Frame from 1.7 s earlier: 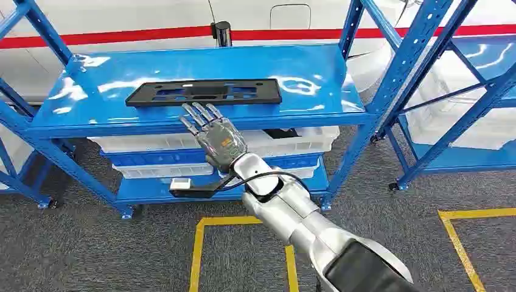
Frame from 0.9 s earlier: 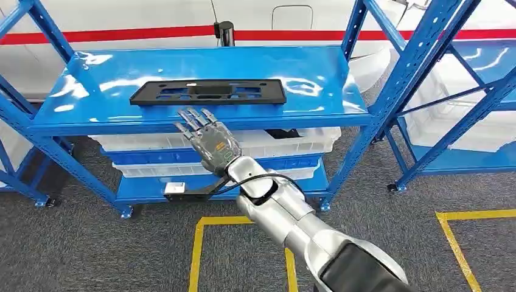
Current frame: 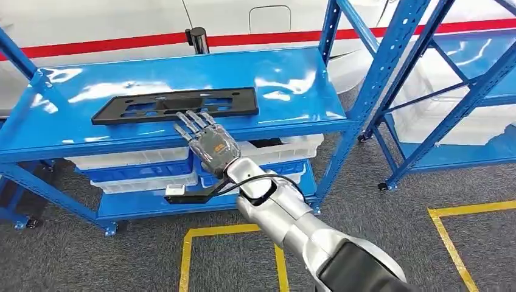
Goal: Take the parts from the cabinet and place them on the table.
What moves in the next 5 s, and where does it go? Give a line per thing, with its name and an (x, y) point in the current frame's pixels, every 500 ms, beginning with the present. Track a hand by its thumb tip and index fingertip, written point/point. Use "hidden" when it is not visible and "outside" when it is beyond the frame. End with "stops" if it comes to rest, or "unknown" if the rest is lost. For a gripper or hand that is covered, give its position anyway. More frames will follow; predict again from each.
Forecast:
black plastic license plate holder: (177, 106) (169, 117) (164, 129) (166, 138) (168, 148) (167, 157) (164, 167) (165, 169) (167, 169) stops
five-fingered robot hand: (189, 142)/(175, 125) (187, 146)/(173, 130) (184, 151)/(169, 134) (177, 154)/(162, 137) (170, 158)/(155, 140) (166, 163)/(151, 146) (164, 170)/(147, 153) (163, 173)/(147, 157) (163, 176)/(147, 161) (165, 176)/(154, 162) (168, 176)/(163, 163)

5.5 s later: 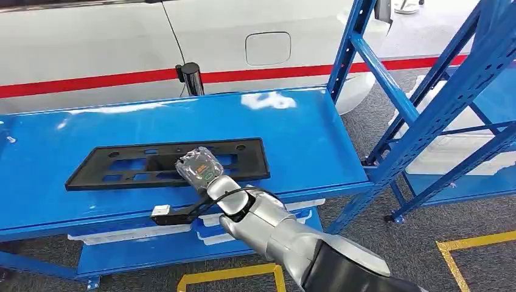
black plastic license plate holder: (170, 164) (169, 154) (163, 110) (177, 61) (220, 44) (250, 45) (251, 52) (242, 60) (232, 66) (224, 67) (221, 66)
five-fingered robot hand: (170, 176)/(172, 165) (172, 166)/(174, 156) (177, 128)/(181, 119) (191, 89)/(203, 80) (221, 73)/(240, 66) (248, 74)/(267, 65) (250, 86)/(269, 75) (243, 97)/(263, 87) (235, 105)/(254, 95) (229, 107)/(248, 95) (226, 106)/(246, 94)

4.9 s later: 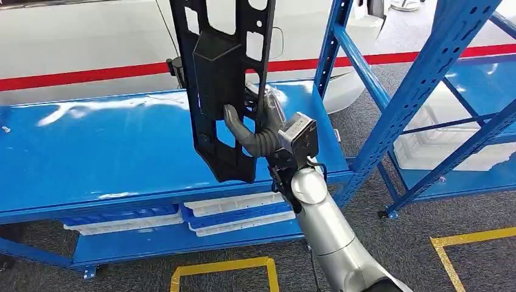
black plastic license plate holder: (223, 65) (217, 68) (220, 69) (221, 68) (224, 65) (235, 60) (259, 55) (268, 61) (275, 65) (285, 68) (288, 70)
five-fingered robot hand: (228, 106)/(248, 94) (224, 107)/(243, 94) (227, 109)/(246, 96) (227, 109)/(246, 96) (230, 107)/(249, 95) (238, 101)/(256, 91) (258, 95)/(277, 85) (265, 100)/(285, 90) (272, 105)/(291, 96) (280, 107)/(298, 98) (281, 109)/(300, 99)

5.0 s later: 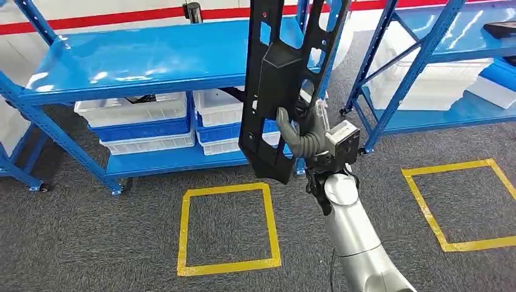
black plastic license plate holder: (288, 70) (281, 73) (277, 80) (264, 87) (264, 88) (264, 89) (283, 95) (312, 93) (336, 86) (334, 81) (331, 81)
five-fingered robot hand: (281, 109)/(300, 99) (277, 113)/(296, 102) (275, 122)/(293, 111) (266, 132)/(285, 120) (266, 134)/(284, 121) (265, 138)/(283, 125) (278, 159)/(299, 143) (298, 161)/(321, 147) (316, 156)/(342, 142) (315, 151)/(341, 137) (312, 152)/(339, 138)

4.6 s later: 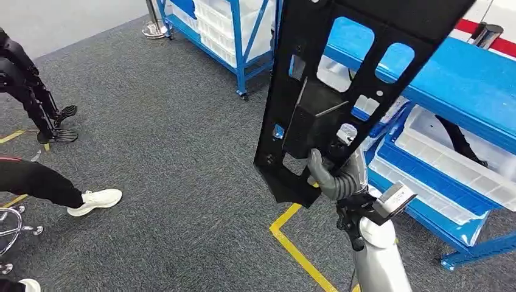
black plastic license plate holder: (332, 80) (331, 81) (328, 82) (324, 79) (320, 77) (319, 71) (319, 67) (318, 67) stops
five-fingered robot hand: (314, 150)/(340, 136) (312, 152)/(338, 139) (310, 154)/(336, 140) (307, 152)/(334, 137) (302, 148)/(329, 134) (302, 142)/(330, 128) (302, 138)/(330, 124) stops
human hand on the right: outside outside (57, 104)/(67, 107) (99, 86)/(108, 90) (123, 75)/(131, 80) (155, 68)/(162, 73) (190, 62)/(196, 67) (223, 59)/(229, 64) (256, 59)/(261, 65) (288, 62)/(293, 67) (302, 62)/(307, 67)

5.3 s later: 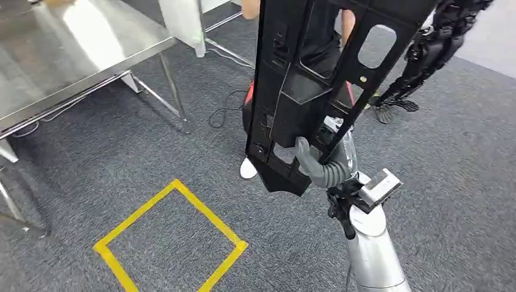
black plastic license plate holder: (314, 66) (311, 66) (310, 68) (308, 70) (305, 69) (304, 68) (305, 69) (307, 70) (307, 71) (304, 69) (303, 67)
human hand on the right: outside (386, 87)/(390, 92) (420, 102)/(423, 108) outside outside outside outside outside outside outside outside

